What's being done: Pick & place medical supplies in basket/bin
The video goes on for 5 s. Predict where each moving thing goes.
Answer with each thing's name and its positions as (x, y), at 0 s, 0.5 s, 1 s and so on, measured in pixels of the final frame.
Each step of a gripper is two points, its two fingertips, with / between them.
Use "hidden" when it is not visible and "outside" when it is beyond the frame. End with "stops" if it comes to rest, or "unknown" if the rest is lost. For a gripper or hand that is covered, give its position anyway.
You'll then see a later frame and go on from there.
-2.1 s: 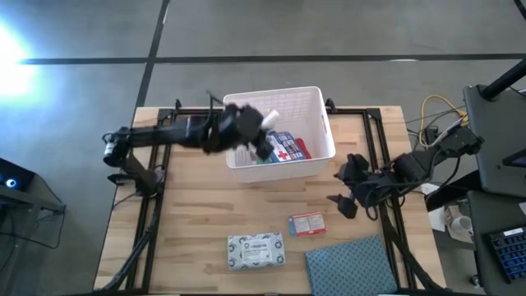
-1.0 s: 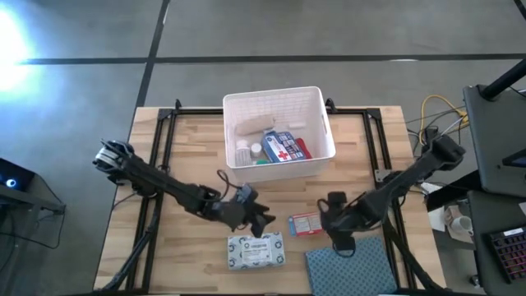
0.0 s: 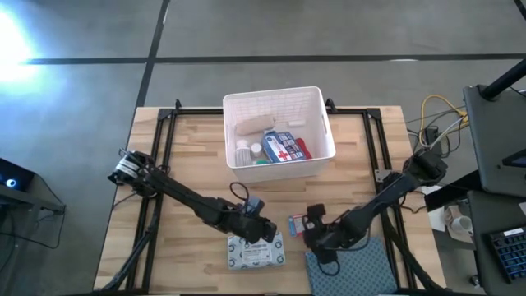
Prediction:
small red and blue packet: (307, 224) (307, 224) (307, 224) (307, 224) (305, 225) (304, 225) (300, 223) (296, 221) (295, 204) (298, 160) (298, 156)
robot's left gripper: (267, 221)/(273, 225) (267, 220)/(273, 224) (274, 224)/(279, 228) (274, 223)/(278, 225) (277, 225)/(282, 227) (288, 239)/(293, 242) (286, 237)/(291, 241) (286, 237)/(291, 240) (282, 220)/(288, 224) (253, 174)/(259, 177) (238, 186)/(244, 192)
robot's right gripper: (311, 245)/(306, 225) (309, 237)/(306, 217) (319, 231)/(320, 212) (319, 234)/(329, 222) (312, 226)/(324, 223) (309, 227)/(321, 223) (308, 222)/(314, 219) (306, 223)/(308, 222) (302, 210)/(302, 210) (309, 155)/(309, 155) (311, 131)/(314, 129)

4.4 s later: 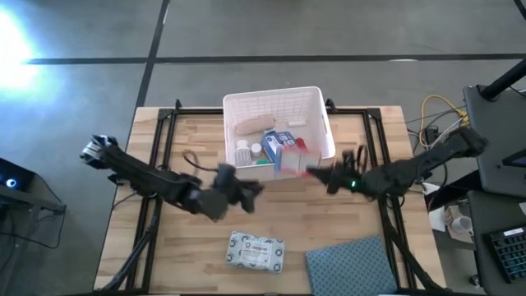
small red and blue packet: (298, 161) (298, 157) (298, 153) stops
white patterned soft pack: (256, 252) (256, 252) (256, 252) (256, 252) (256, 252) (256, 252) (256, 252) (253, 254) (248, 251) (256, 247) (264, 243)
robot's left gripper: (260, 184)/(266, 187) (240, 176)/(246, 181) (230, 205)/(236, 211) (227, 206)/(233, 212) (220, 246)/(224, 252) (218, 283)/(223, 284) (243, 282)/(248, 284) (243, 267)/(248, 269) (240, 262)/(244, 264) (240, 258)/(245, 260) (248, 248)/(252, 250)
robot's right gripper: (306, 172)/(306, 172) (314, 132)/(315, 131) (297, 136)/(307, 126) (291, 172)/(298, 158) (293, 213)/(295, 200) (286, 228)/(290, 219) (270, 237)/(275, 229) (262, 260)/(265, 252) (255, 251)/(255, 244) (251, 241)/(254, 232) (274, 226)/(282, 219)

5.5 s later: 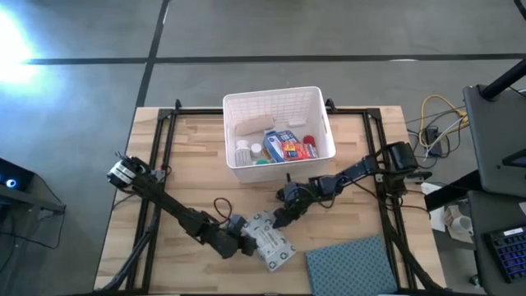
white patterned soft pack: (268, 241) (270, 238) (270, 238) (269, 234) (256, 164) (277, 121) (276, 120) (288, 126) stops
robot's left gripper: (253, 247)/(257, 248) (255, 244)/(259, 245) (254, 243)/(258, 245) (253, 239)/(257, 242) (238, 163)/(242, 165) (220, 112)/(226, 114) (227, 145)/(232, 148) (225, 166)/(229, 171) (248, 176)/(248, 184) (220, 164)/(219, 170) (200, 168)/(198, 172)
robot's right gripper: (275, 230)/(281, 226) (270, 231)/(275, 227) (271, 231)/(274, 228) (271, 225)/(271, 224) (265, 162)/(265, 162) (290, 110)/(291, 109) (286, 124)/(293, 118) (297, 140)/(303, 122) (317, 180)/(312, 162) (322, 189)/(315, 174) (342, 189)/(334, 175)

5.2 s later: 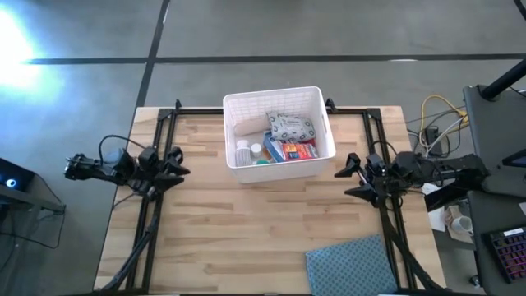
robot's left gripper: (196, 176)/(192, 182) (200, 187)/(196, 193) (208, 195)/(206, 201) (209, 178)/(207, 183) (209, 173)/(208, 179) (209, 173)/(208, 179) (209, 173)/(208, 179) (210, 174)/(209, 179) (213, 177)/(212, 183) (214, 180)/(214, 186) (215, 182)/(214, 187)

